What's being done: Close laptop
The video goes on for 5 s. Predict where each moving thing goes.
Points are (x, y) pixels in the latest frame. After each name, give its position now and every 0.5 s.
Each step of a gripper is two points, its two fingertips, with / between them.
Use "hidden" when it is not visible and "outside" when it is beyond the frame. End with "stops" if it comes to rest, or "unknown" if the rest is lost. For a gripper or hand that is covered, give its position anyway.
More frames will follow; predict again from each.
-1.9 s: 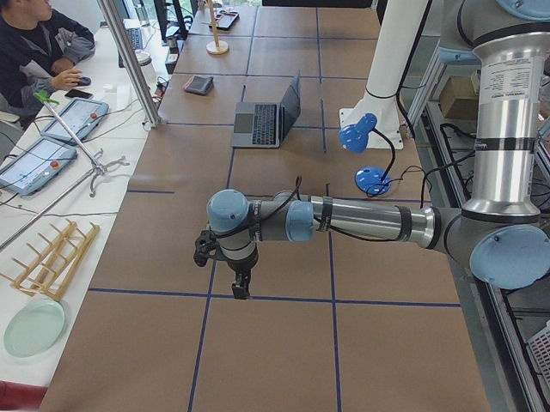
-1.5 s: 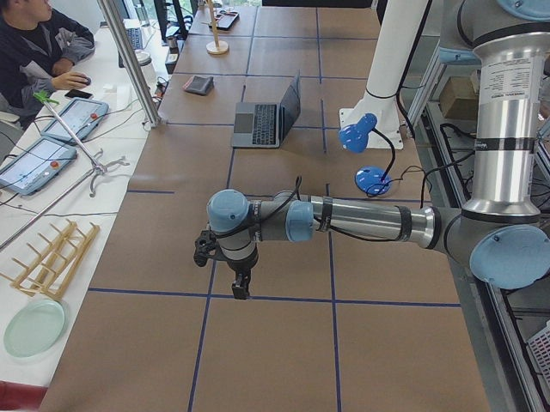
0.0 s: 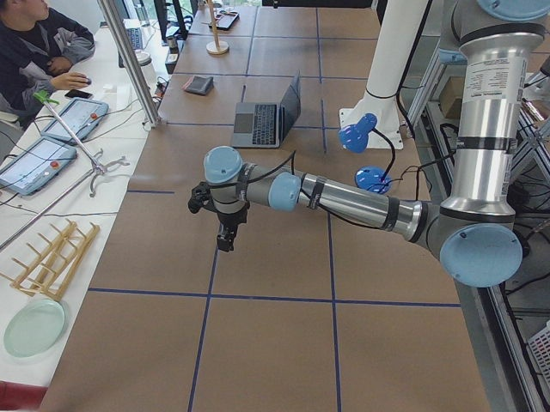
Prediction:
robot's left gripper: (230, 248)/(243, 223) (253, 205)/(260, 182) (273, 175)/(278, 154) (288, 152)/(291, 138) (302, 141)/(302, 141) (308, 136)/(308, 136) (314, 126)/(314, 126) (313, 119)/(313, 119) (310, 115)/(310, 114) stops
robot's right gripper: (277, 9)/(276, 4) (276, 20)/(277, 17) (283, 35)/(284, 33) (295, 54)/(296, 52) (310, 62)/(310, 61) (318, 68)/(318, 67) (320, 74)/(320, 74) (317, 78)/(317, 78) (313, 78)/(313, 78) (306, 76)/(306, 75) (303, 75)/(303, 75)

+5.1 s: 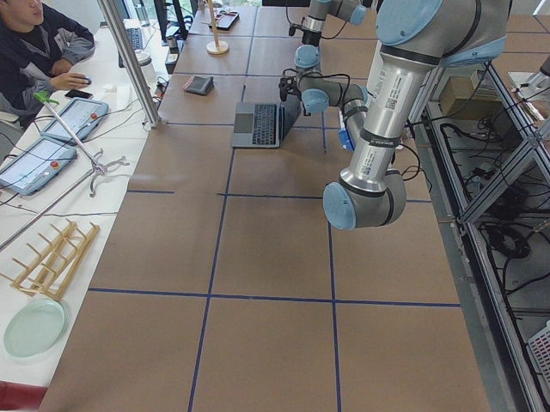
grey laptop: (268, 118) (265, 118) (262, 118) (260, 118) (258, 119) (257, 119) (257, 119) (257, 120) (256, 122) stops
robot's left gripper: (308, 114)/(308, 114) (300, 113)/(300, 113) (291, 112)/(291, 112) (282, 112)/(282, 112) (272, 112)/(272, 112) (265, 115)/(265, 115) (257, 121)/(257, 121) (247, 135)/(247, 135) (242, 140)/(242, 140) (238, 140)/(238, 138) (227, 160)/(227, 145)
robot's right gripper: (303, 75)/(303, 75) (298, 77)/(298, 77) (293, 76)/(293, 76) (284, 77)/(284, 77) (273, 78)/(273, 78) (264, 80)/(264, 80) (255, 86)/(255, 86) (249, 97)/(249, 97) (247, 103)/(247, 103) (244, 95)/(245, 94) (244, 74)/(246, 66)

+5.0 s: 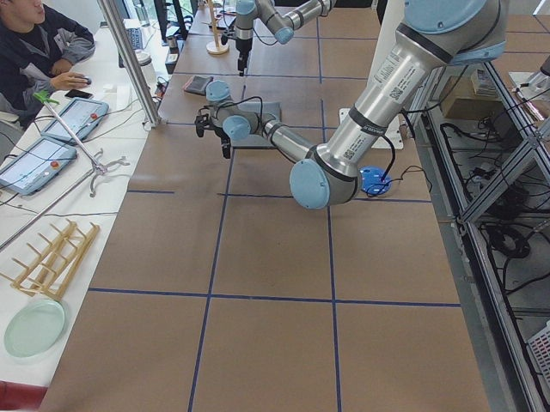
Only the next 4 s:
robot's left gripper: (229, 157)/(228, 144) (209, 197)/(216, 177) (211, 265)/(219, 238) (246, 292)/(247, 262) stops
robot's right gripper: (243, 77)/(246, 69) (251, 43)/(250, 34) (270, 12)/(267, 5) (280, 9)/(278, 2) stops

